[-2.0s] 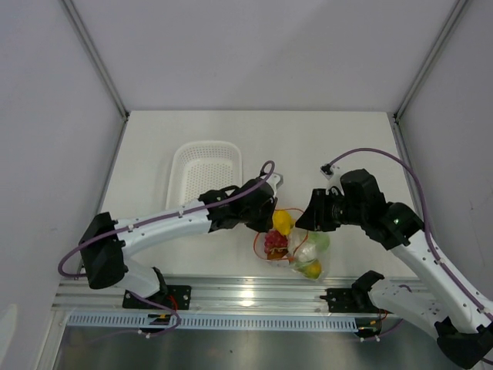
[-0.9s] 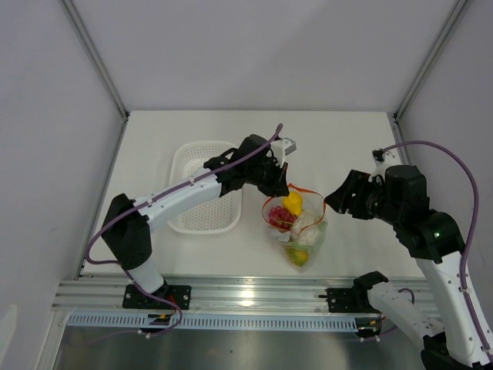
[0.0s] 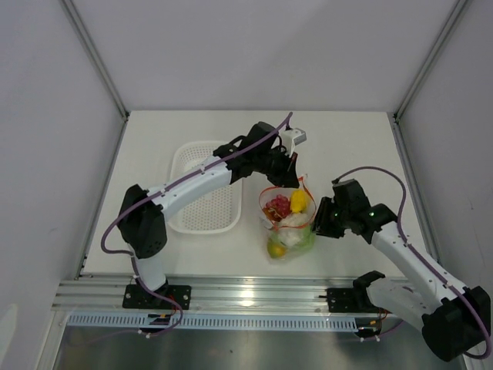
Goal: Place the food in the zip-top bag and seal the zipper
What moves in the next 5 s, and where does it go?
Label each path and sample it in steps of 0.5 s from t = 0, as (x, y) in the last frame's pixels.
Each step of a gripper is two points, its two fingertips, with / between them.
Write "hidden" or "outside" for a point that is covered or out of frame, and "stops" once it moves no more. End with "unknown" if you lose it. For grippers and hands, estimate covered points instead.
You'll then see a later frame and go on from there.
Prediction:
clear zip-top bag of food with orange zipper: (288, 220) (277, 219) (277, 223) (275, 224) (275, 225) (275, 228) (278, 233) (279, 236) stops
robot's left gripper: (298, 185)/(298, 185) (301, 194)/(301, 194) (297, 203)/(297, 203) (296, 204)/(296, 204) (294, 201)/(294, 201) (287, 193)/(293, 200) (291, 173)/(297, 193) (293, 196)/(297, 209) (291, 199)/(295, 211) (294, 206)/(296, 210) (296, 211)/(296, 211)
robot's right gripper: (309, 229)/(316, 232) (300, 219)/(310, 221) (306, 209)/(315, 209) (300, 208)/(309, 203) (294, 206)/(296, 204) (297, 210)/(297, 210) (293, 218)/(293, 218) (292, 219)/(292, 219) stops

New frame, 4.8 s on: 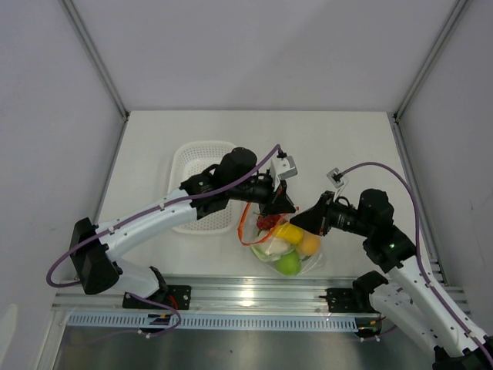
clear zip-top bag of food with orange zipper: (280, 239) (280, 240) (282, 242) (284, 242) (283, 244) (280, 248) (277, 250) (275, 249) (271, 245) (268, 242) (266, 248)
robot's left gripper: (295, 210)/(295, 210) (295, 213)/(295, 213) (296, 213)/(296, 213) (296, 213)/(296, 213) (286, 220)/(286, 220) (285, 227)/(285, 227) (285, 231)/(285, 231) (284, 232)/(284, 232) (283, 225)/(283, 225) (274, 221)/(274, 221) (267, 233)/(267, 233)
robot's right gripper: (290, 220)/(291, 219) (287, 223)/(288, 220) (289, 219)/(289, 219) (296, 215)/(296, 215) (298, 217)/(298, 217) (288, 207)/(298, 197) (288, 237)/(292, 229) (288, 233)/(289, 232) (292, 222)/(292, 222) (302, 215)/(302, 215) (286, 226)/(293, 213)

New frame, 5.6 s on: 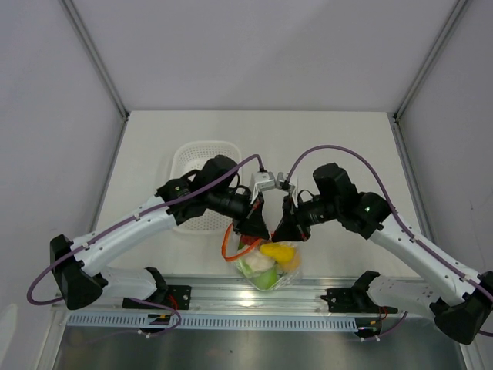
clear zip-top bag of food with orange zipper: (263, 257) (263, 247) (254, 250) (254, 255) (254, 255) (256, 251) (261, 252) (266, 252) (268, 250) (276, 245) (288, 244)
robot's left gripper: (269, 236)/(269, 236) (269, 227)/(269, 227) (260, 230)/(260, 230) (257, 237)/(257, 237) (259, 240)/(259, 240) (262, 228)/(262, 228) (246, 215)/(261, 232) (218, 233)/(237, 238) (237, 251)/(241, 251) (237, 234)/(237, 234) (233, 248)/(233, 248)
robot's right gripper: (272, 240)/(272, 239) (275, 226)/(275, 226) (280, 225)/(280, 225) (274, 231)/(279, 222) (266, 241)/(266, 240) (273, 221)/(273, 221) (278, 227)/(278, 227) (280, 231)/(280, 231) (280, 231)/(280, 231) (298, 218)/(298, 218) (298, 220)/(298, 220)

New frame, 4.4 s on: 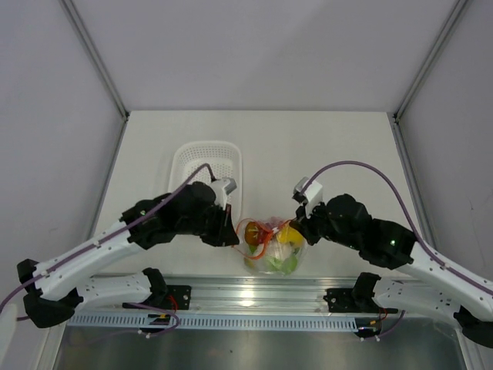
clear zip-top bag of food with orange zipper: (272, 245) (289, 243) (283, 246) (278, 250) (277, 253) (274, 255) (266, 259) (263, 262) (259, 256) (256, 253) (254, 254)
robot's left gripper: (238, 241)/(238, 241) (234, 247)/(234, 247) (228, 219)/(237, 230) (265, 214)/(275, 233) (269, 224)/(274, 234) (271, 235)/(271, 235) (270, 239)/(270, 239) (272, 245)/(272, 245) (270, 239)/(270, 239) (266, 233)/(266, 233) (261, 237)/(261, 237)
robot's right gripper: (290, 222)/(290, 222) (298, 222)/(298, 222) (288, 227)/(288, 227) (281, 231)/(281, 231) (281, 233)/(281, 233) (282, 232)/(282, 232) (279, 237)/(282, 233) (273, 244)/(274, 241) (276, 233)/(276, 233) (283, 223)/(283, 223) (288, 220)/(292, 218)

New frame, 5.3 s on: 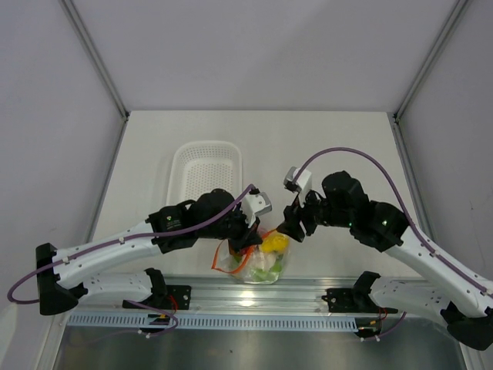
clear zip-top bag of food with orange zipper: (253, 257) (254, 259) (254, 259) (251, 255) (249, 252) (246, 254) (245, 257) (246, 256) (248, 253) (245, 254) (241, 258)
robot's left gripper: (262, 240)/(262, 240) (262, 241)/(262, 241) (257, 239)/(257, 239) (255, 229)/(255, 229) (251, 231)/(251, 231) (251, 236)/(251, 236) (253, 238)/(253, 238) (253, 235)/(253, 235) (253, 233)/(253, 233) (248, 236)/(248, 236) (246, 239)/(246, 239)
robot's right gripper: (277, 228)/(285, 213) (265, 239)/(266, 234) (263, 232)/(263, 232) (270, 220)/(270, 220) (285, 215)/(285, 215) (267, 228)/(281, 210) (257, 236)/(259, 229) (259, 229)/(259, 229) (265, 223)/(265, 223) stops

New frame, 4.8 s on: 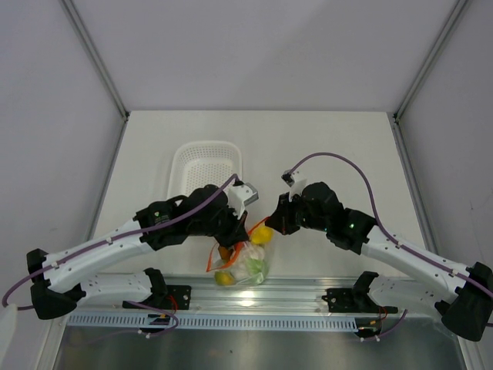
clear zip-top bag of food with orange zipper: (241, 256) (241, 260) (242, 265) (244, 267) (243, 261) (242, 260) (243, 258) (249, 251) (253, 249) (256, 241) (260, 227)
robot's left gripper: (247, 237)/(247, 237) (245, 244)/(245, 244) (248, 246)/(248, 246) (246, 248)/(246, 248) (246, 237)/(246, 237) (243, 239)/(243, 239) (244, 240)/(244, 240) (233, 227)/(250, 245) (195, 212)/(220, 217) (225, 231)/(226, 231) (239, 224)/(239, 224)
robot's right gripper: (267, 221)/(267, 221) (264, 224)/(272, 217) (252, 246)/(255, 236) (250, 245)/(250, 245) (254, 232)/(254, 232) (257, 228)/(257, 228) (259, 227)/(259, 227) (276, 224)/(276, 224) (280, 232)/(280, 232) (280, 231)/(280, 231) (289, 216)/(289, 216)

